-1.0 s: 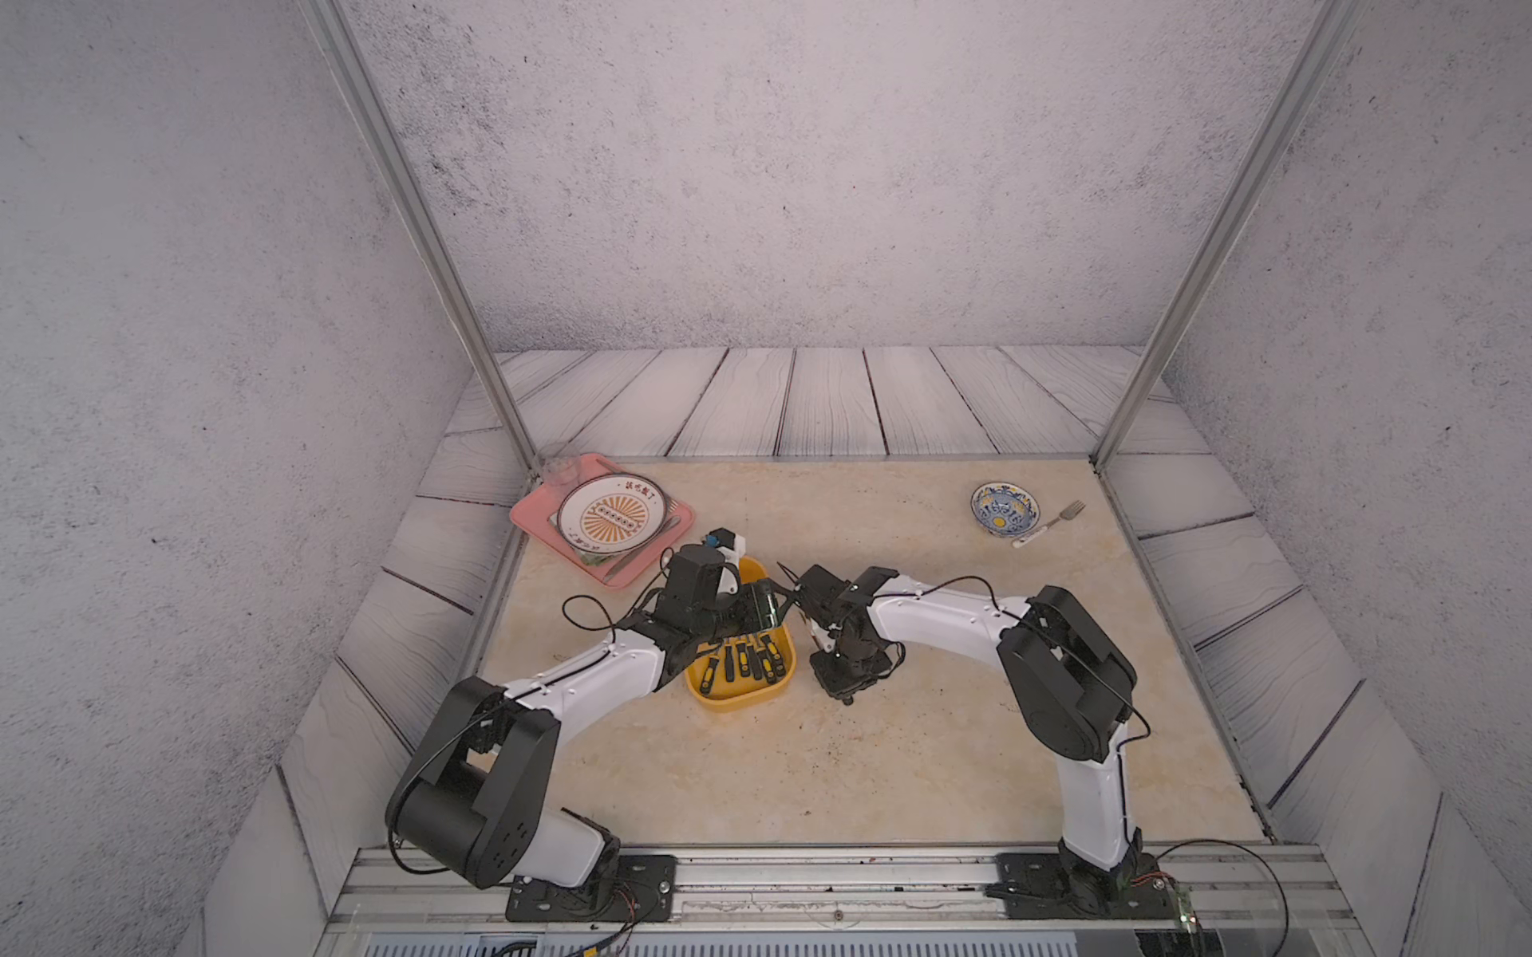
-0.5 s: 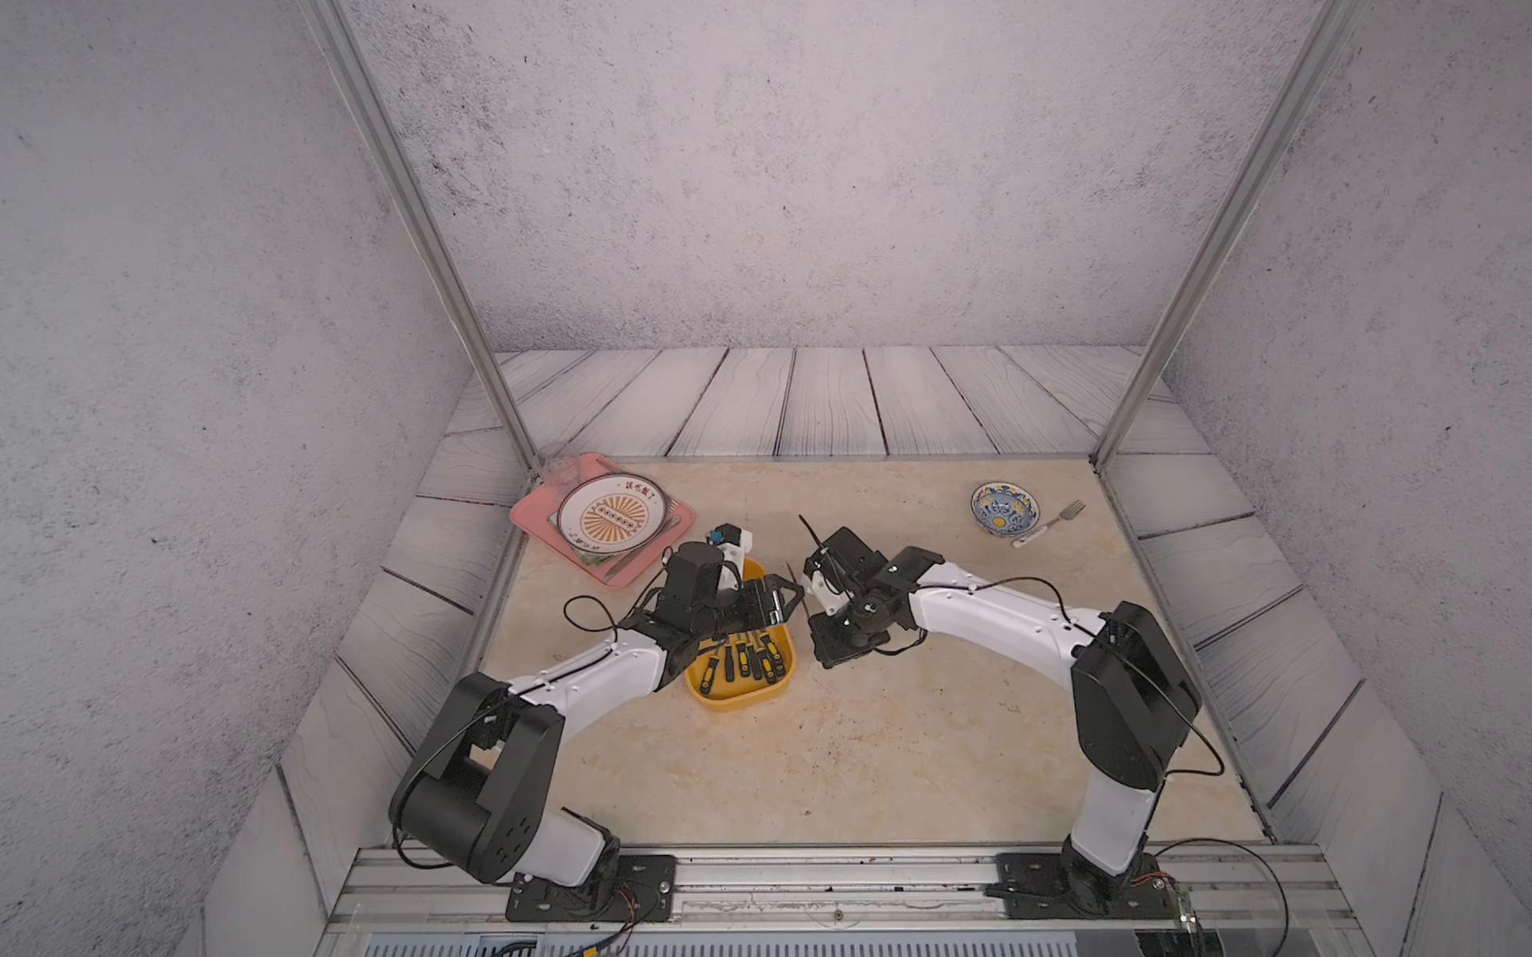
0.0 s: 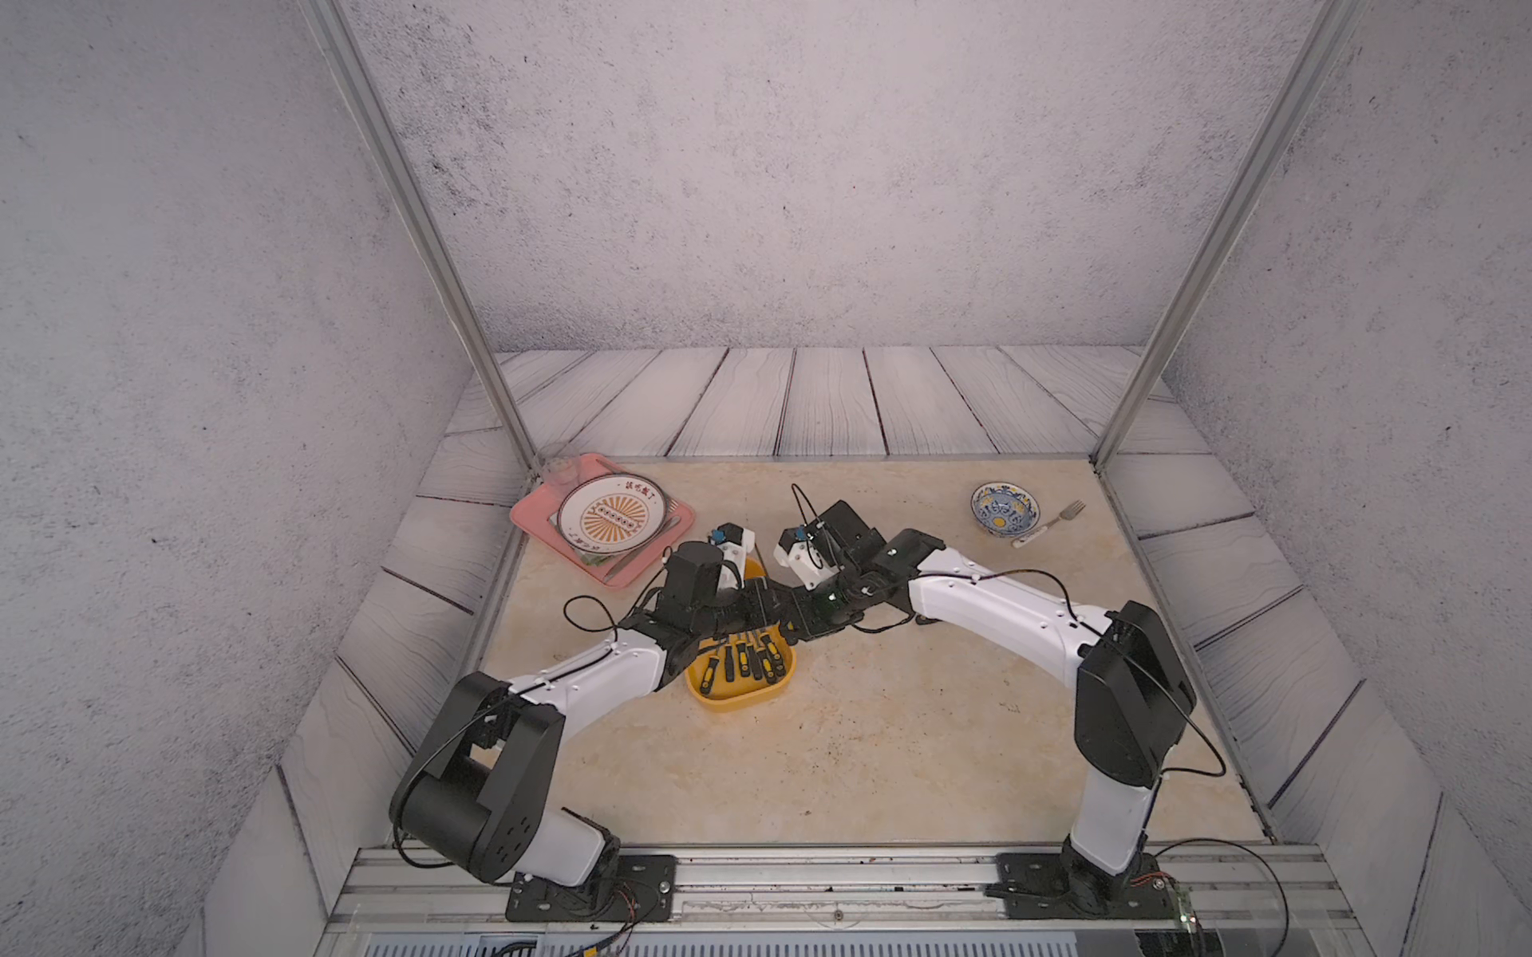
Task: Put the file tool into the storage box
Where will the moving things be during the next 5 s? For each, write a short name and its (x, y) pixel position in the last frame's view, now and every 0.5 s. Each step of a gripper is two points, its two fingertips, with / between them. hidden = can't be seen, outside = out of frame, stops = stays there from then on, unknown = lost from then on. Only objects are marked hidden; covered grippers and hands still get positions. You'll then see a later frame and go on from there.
black-handled file tool: (778, 601) (756, 612) (757, 634) stops
black-handled file tool: (965, 612) (965, 612) (965, 612) (965, 612) (965, 612) (964, 613) (937, 616) (830, 601) (784, 577) (769, 581) (746, 616)
robot's left gripper: (785, 595)/(793, 593) (769, 609)/(775, 607) (737, 627)/(764, 619) (737, 627)/(764, 619) (737, 622)/(764, 615) (737, 622)/(764, 615) (741, 621)/(771, 613) (766, 605)/(797, 596) (775, 599)/(799, 592) (787, 594)/(792, 592) (725, 636)/(741, 631)
robot's right gripper: (781, 631)/(789, 629) (780, 630)/(796, 626) (831, 635)/(863, 631) (919, 621)/(960, 640) (914, 599)/(946, 620) (935, 620)/(955, 630) (937, 636)/(944, 639) (830, 637)/(837, 638) (790, 621)/(796, 622) (785, 622)/(799, 623) (787, 615)/(810, 617)

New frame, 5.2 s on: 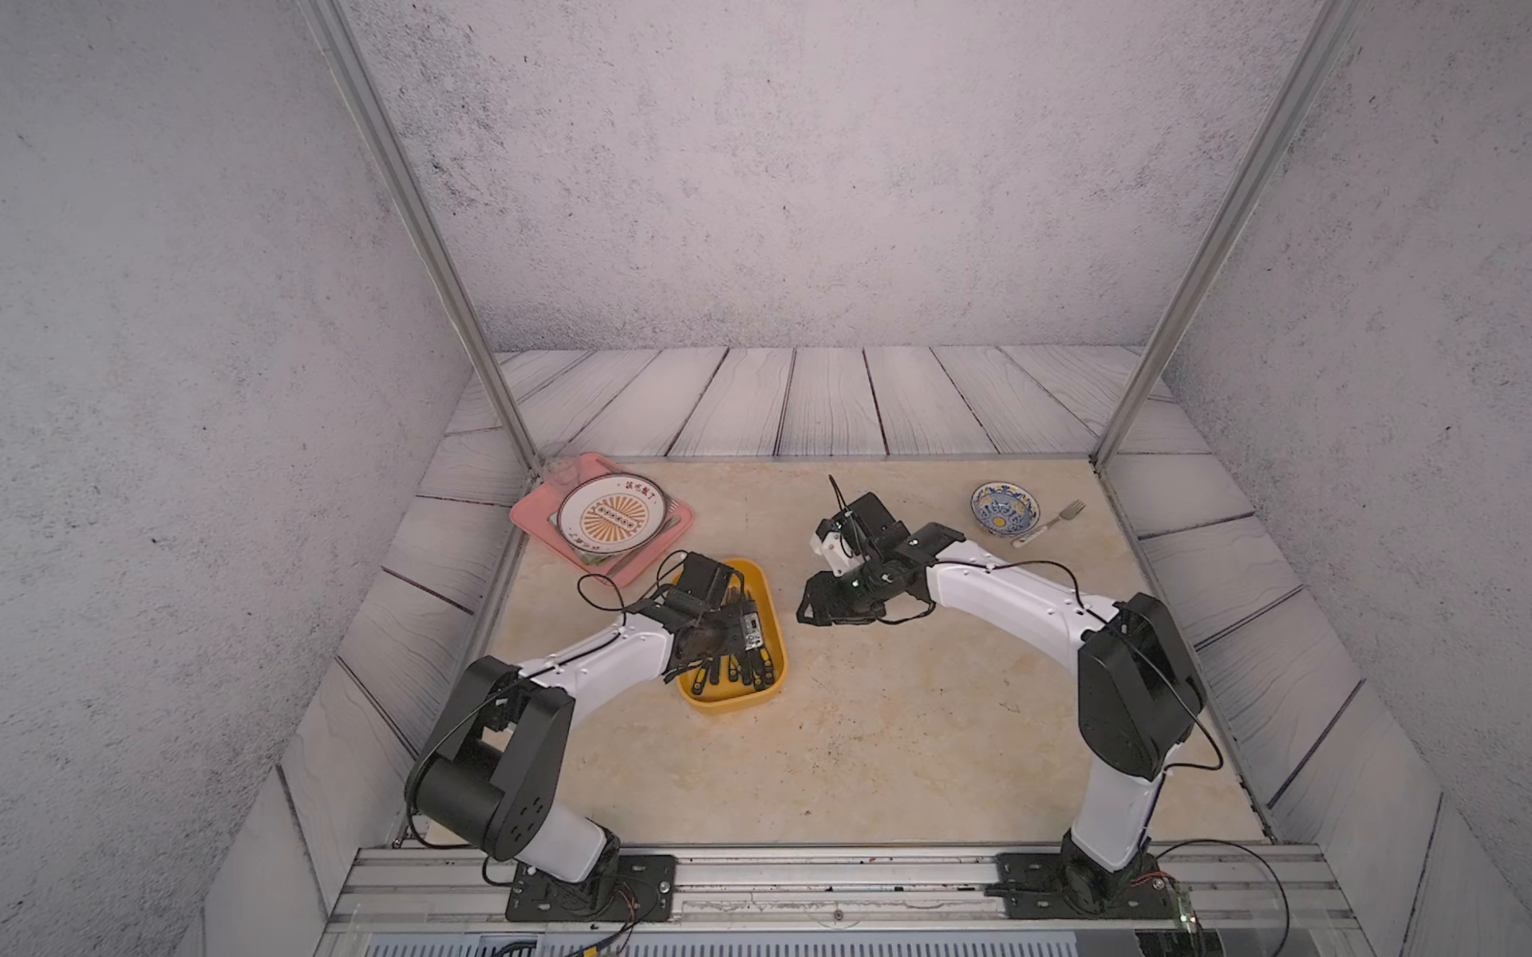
robot's left gripper: (702, 643)/(756, 628) (623, 566)/(687, 561) (572, 598)/(632, 592) (583, 590)/(641, 585) stops
robot's right gripper: (800, 616)/(825, 615) (1008, 598)/(1045, 601) (1044, 596)/(1082, 606) (1020, 587)/(1084, 599) (1012, 583)/(1073, 591) (1009, 586)/(1070, 593) (1009, 587)/(1070, 594) (1009, 587)/(1070, 594) (1009, 587)/(1070, 594) (1001, 586)/(1060, 590) (999, 587)/(1058, 591)

